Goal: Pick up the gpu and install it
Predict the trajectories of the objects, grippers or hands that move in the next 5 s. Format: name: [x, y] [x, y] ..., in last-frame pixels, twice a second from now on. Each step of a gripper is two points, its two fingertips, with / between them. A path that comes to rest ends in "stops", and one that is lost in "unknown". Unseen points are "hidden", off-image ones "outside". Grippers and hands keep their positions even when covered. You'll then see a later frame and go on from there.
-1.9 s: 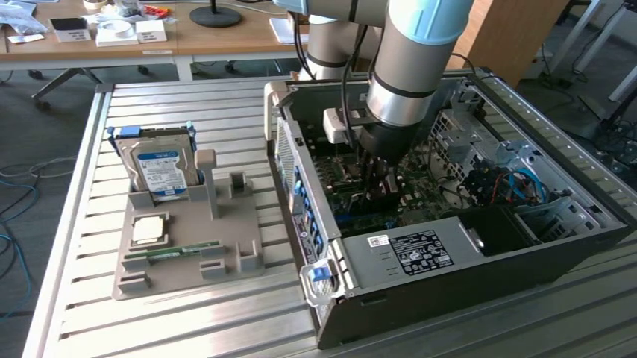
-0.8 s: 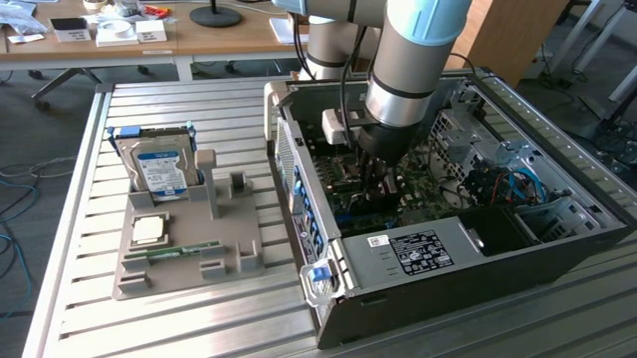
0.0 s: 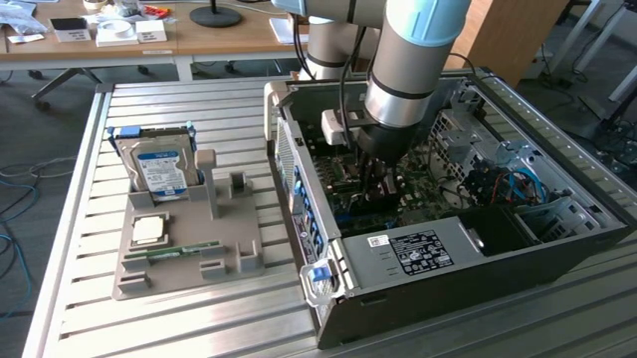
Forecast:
gripper: [361, 197]/[364, 205] [360, 197]/[364, 205] [359, 192]/[365, 209] [358, 185]/[368, 213] [358, 184]/[369, 212] [359, 181]/[370, 209] [360, 178]/[371, 206] [360, 176]/[372, 204] [362, 171]/[373, 200] [363, 167]/[374, 196] [363, 165]/[375, 193]

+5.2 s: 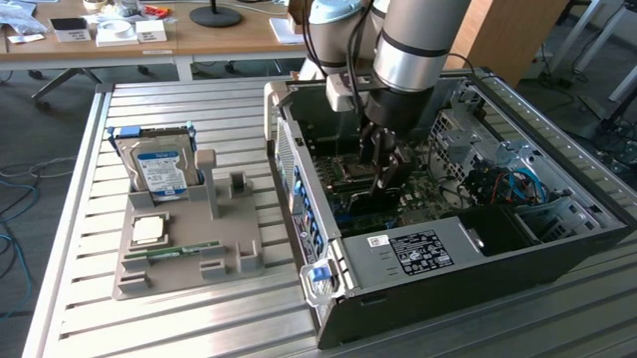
gripper: [364, 164]/[376, 192] [365, 160]/[377, 189] [366, 156]/[378, 185] [366, 155]/[379, 183] [367, 153]/[380, 181] [367, 152]/[380, 180] [367, 152]/[380, 180] [367, 152]/[380, 180] [367, 155]/[379, 179] [369, 161]/[376, 175] [371, 165]/[373, 170]

